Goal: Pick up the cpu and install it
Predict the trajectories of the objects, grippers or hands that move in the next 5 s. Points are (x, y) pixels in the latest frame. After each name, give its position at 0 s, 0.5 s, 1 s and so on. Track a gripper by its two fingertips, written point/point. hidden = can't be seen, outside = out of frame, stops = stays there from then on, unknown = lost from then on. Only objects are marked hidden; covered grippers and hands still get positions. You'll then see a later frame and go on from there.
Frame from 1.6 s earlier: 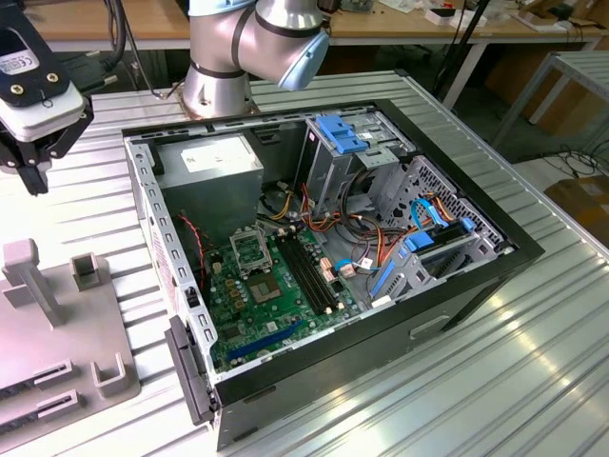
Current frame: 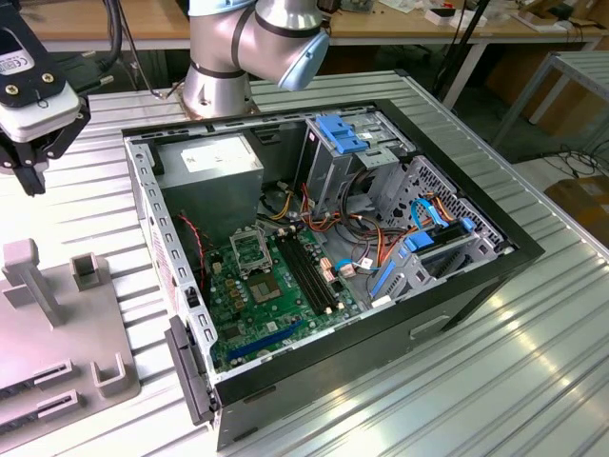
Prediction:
gripper: (36, 187)/(35, 187) (32, 188)/(31, 188) outside outside outside outside outside outside stops

